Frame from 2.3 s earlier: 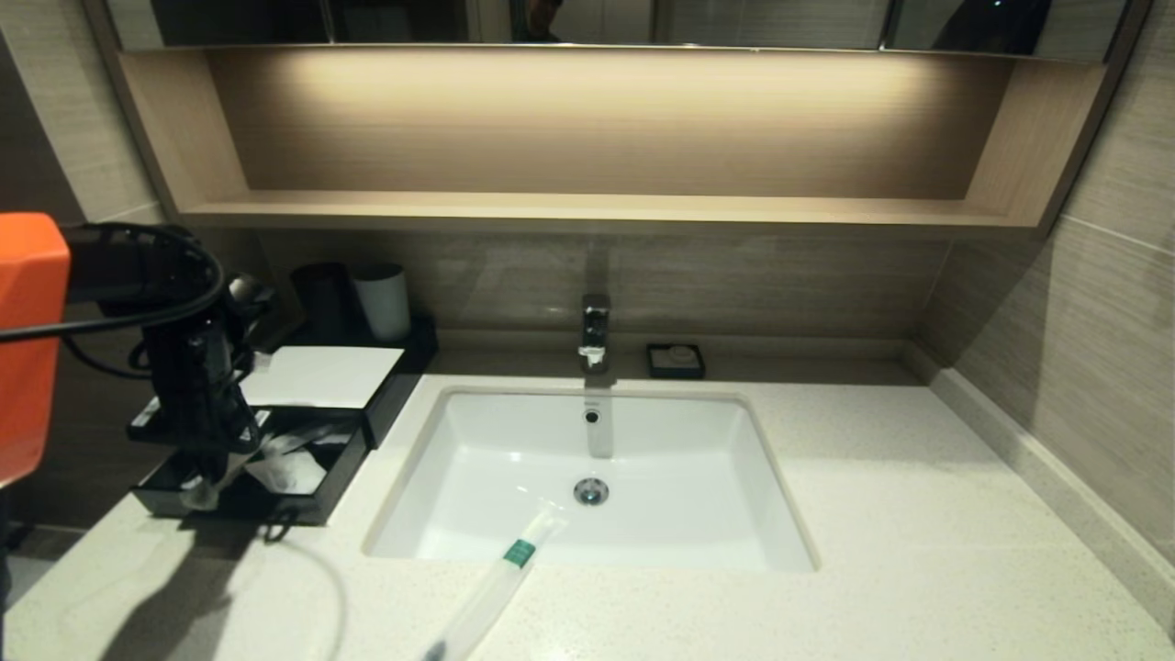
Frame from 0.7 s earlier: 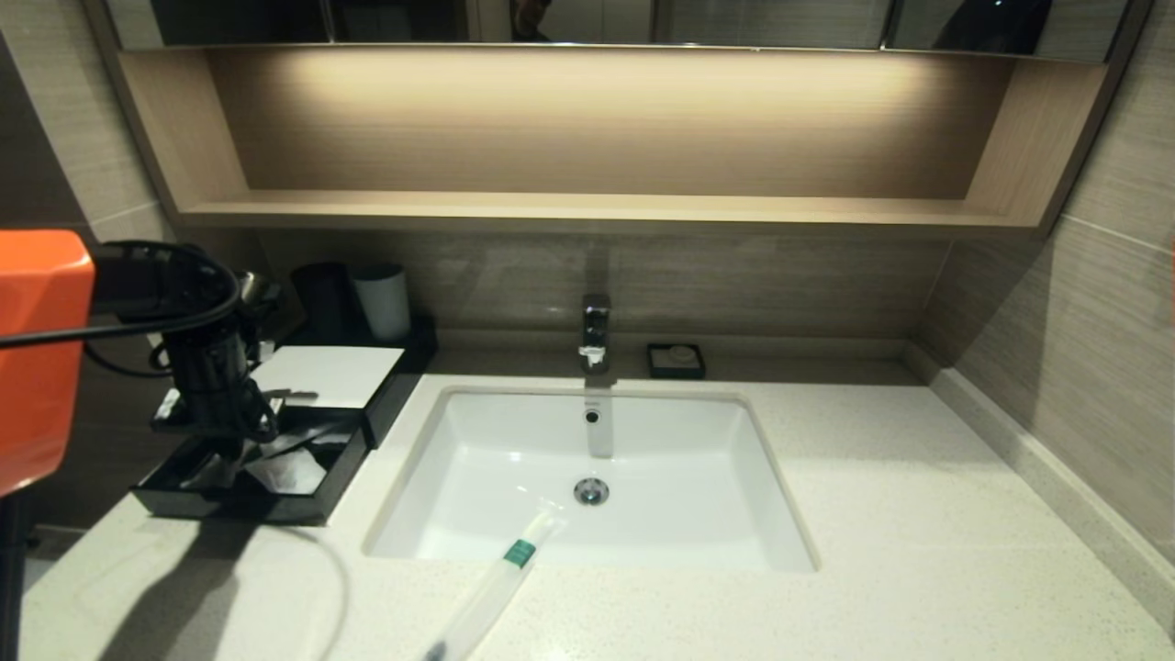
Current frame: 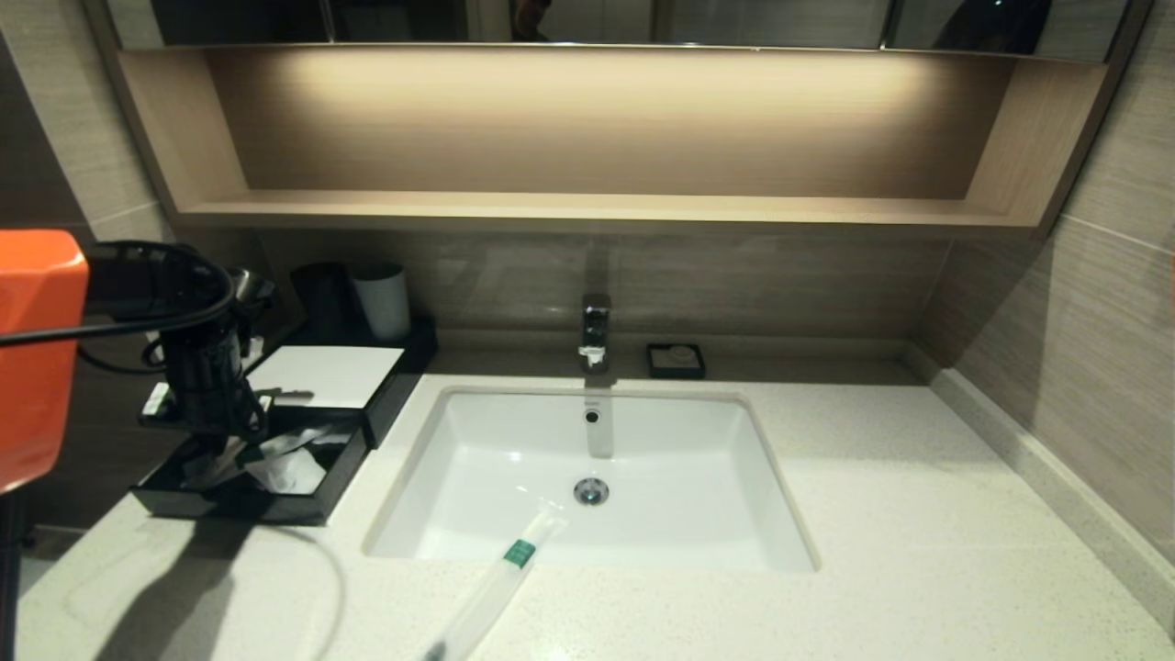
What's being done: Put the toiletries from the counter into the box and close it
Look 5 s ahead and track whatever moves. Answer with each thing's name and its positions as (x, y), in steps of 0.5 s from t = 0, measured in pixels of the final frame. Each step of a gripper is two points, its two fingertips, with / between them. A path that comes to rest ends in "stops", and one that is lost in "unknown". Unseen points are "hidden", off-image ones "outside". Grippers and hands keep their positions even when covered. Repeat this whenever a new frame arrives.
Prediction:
robot's left gripper: (214, 450)/(216, 450) (213, 452)/(216, 452) (183, 443)/(245, 450) (176, 406)/(265, 415) (228, 386)/(327, 397) (287, 425)/(348, 441) (289, 540)/(291, 542) (302, 621)/(303, 623) (325, 653)/(326, 656) (369, 639)/(371, 641) (423, 619)/(424, 621)

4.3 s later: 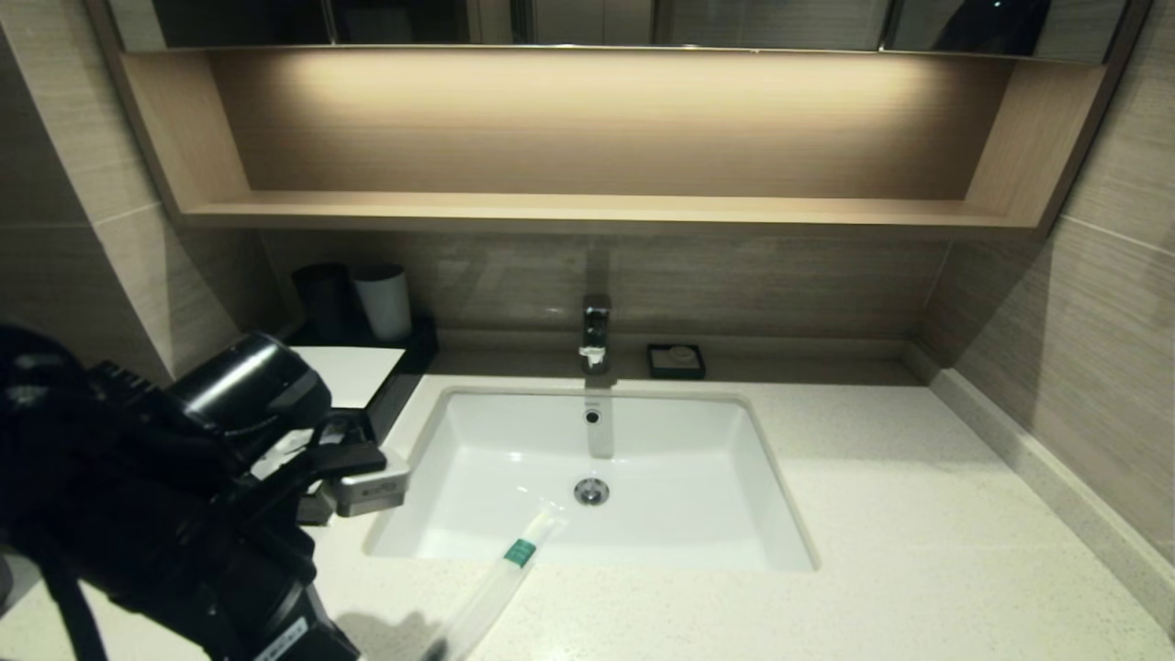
robot's left gripper: (348, 651)/(349, 653) (409, 627)/(410, 629) (455, 610)/(457, 612) (469, 606)/(472, 607) (471, 604)/(473, 606) (460, 594)/(480, 607) (436, 588)/(502, 626) (428, 592)/(510, 638) (422, 597)/(511, 647) stops

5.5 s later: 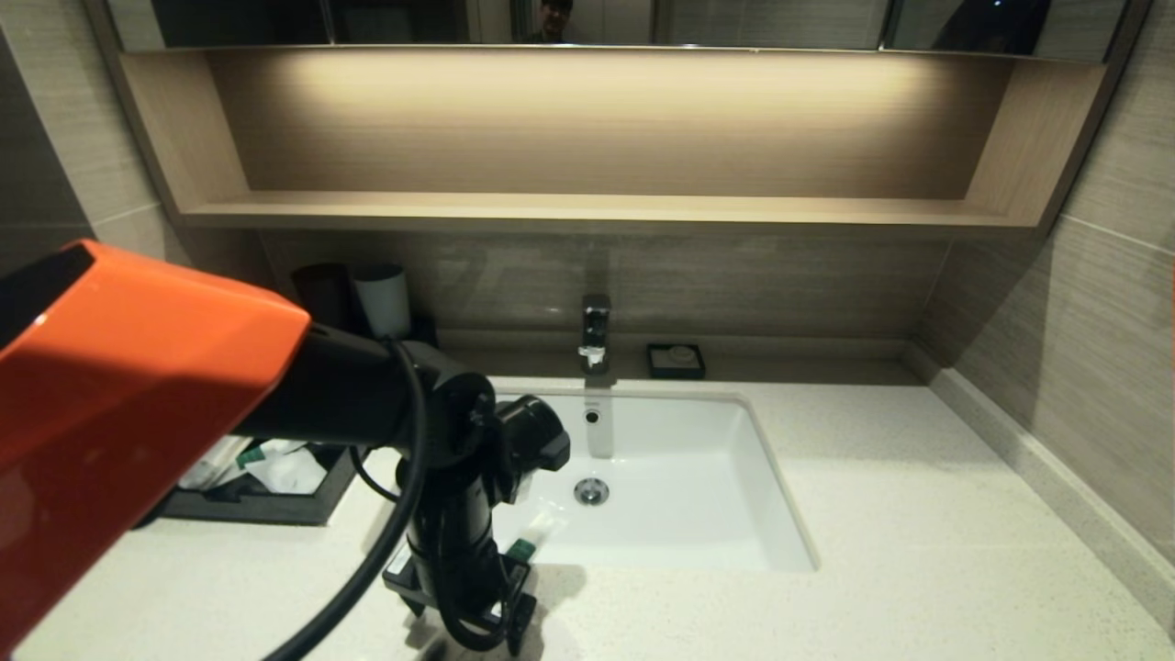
wrapped toothbrush with green label: (490, 593) (489, 592) (488, 591) (484, 567) (423, 517) (341, 487) (283, 481) (239, 482) (200, 483) stops
robot's left gripper: (419, 602)/(514, 646) (419, 604)/(513, 646) (453, 622)/(474, 631) (466, 612)/(469, 614) (412, 543)/(415, 543) (304, 515)/(308, 515) (257, 520)/(261, 519) (210, 515)/(214, 515) (166, 517)/(170, 517) (149, 513)/(153, 513) (165, 512)/(168, 512)

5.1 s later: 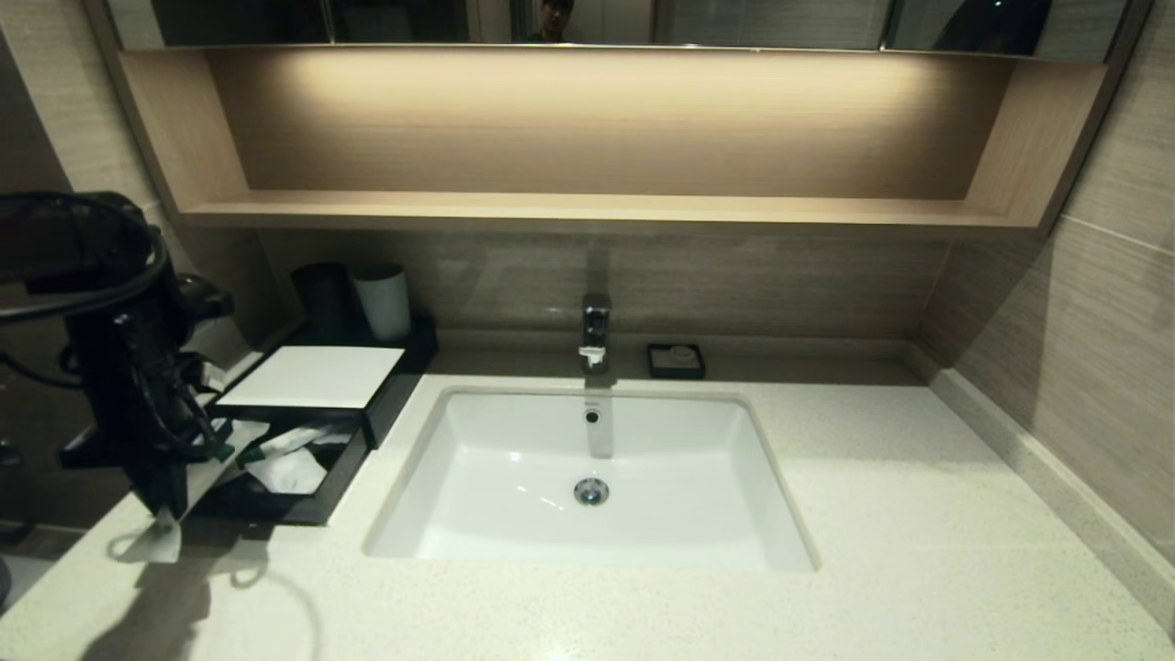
wrapped toothbrush with green label: (200, 485) (217, 482) (227, 476) (231, 468) (236, 459) (241, 452) (246, 445) (248, 441) (247, 441) (244, 443) (234, 448)
robot's left gripper: (170, 515)/(174, 515) (189, 515)/(192, 515) (206, 507)/(209, 506) (213, 496)/(216, 495) (221, 481)/(224, 481) (228, 472)/(231, 472) (236, 460)/(239, 460) (236, 445)/(238, 445) (233, 444)/(236, 444) (237, 444)/(240, 444) (237, 439)/(247, 438)

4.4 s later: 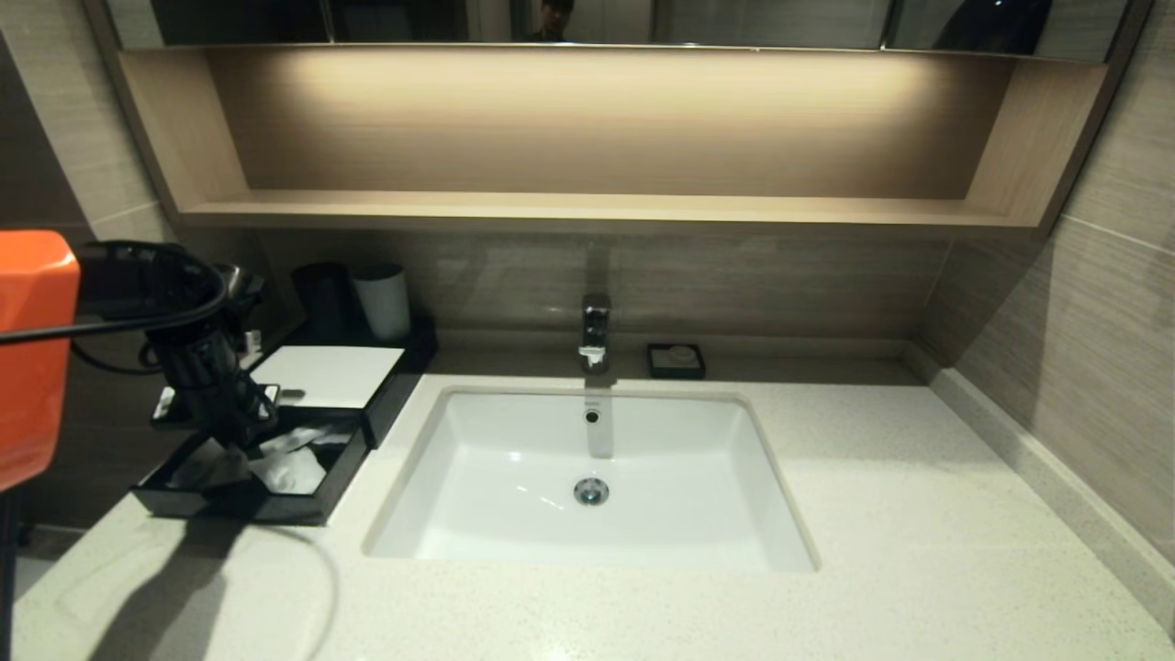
black box drawer: (259, 461) (259, 461) (259, 461) (259, 461) (259, 461) (259, 461) (259, 461) (259, 461) (259, 461) (263, 455) (274, 441)
robot's left gripper: (235, 445)/(238, 445) (240, 439)/(243, 439) (211, 439)/(267, 439) (191, 420)/(276, 419) (172, 435)/(236, 433) (178, 484)/(181, 484) (182, 522)/(185, 522) (195, 527)/(198, 527) (210, 524)/(213, 523) (219, 510)/(222, 510) (234, 491)/(236, 490)

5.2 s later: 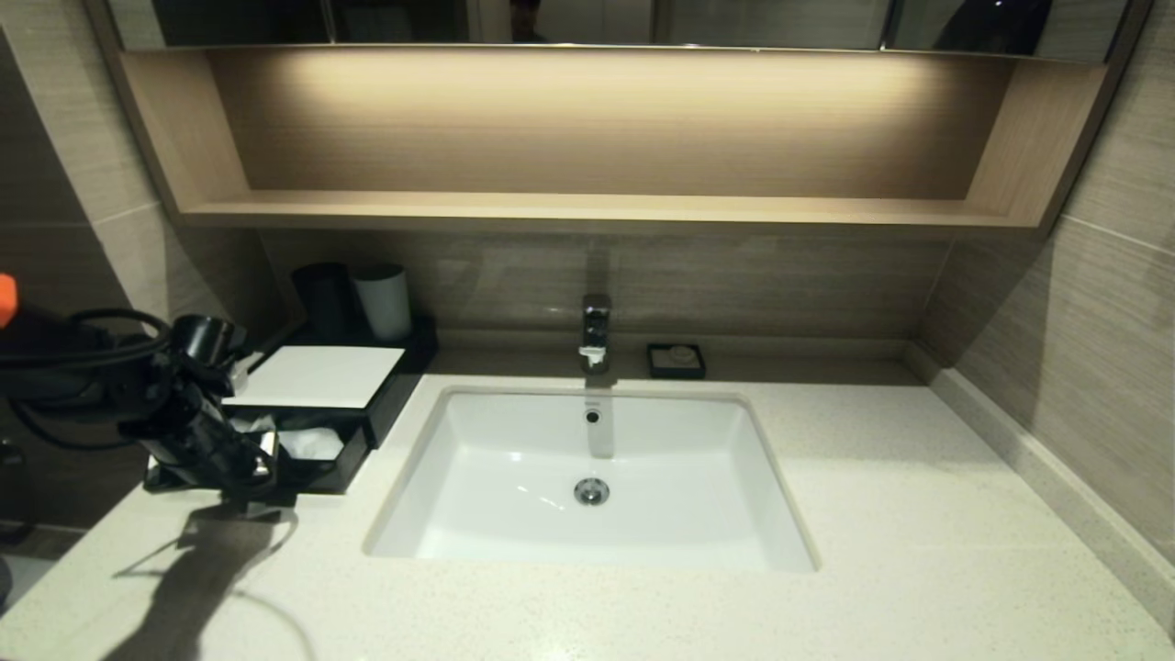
black box drawer: (279, 435) (293, 419) (305, 405) stops
robot's left gripper: (239, 484)/(242, 484) (255, 462)/(257, 462) (270, 444)/(272, 444) (276, 430)/(278, 430) (276, 430)/(278, 430) (259, 439)/(262, 439) (218, 404)/(221, 404) (162, 430)/(165, 429) (107, 473)/(110, 472) (37, 544)/(41, 544) outside

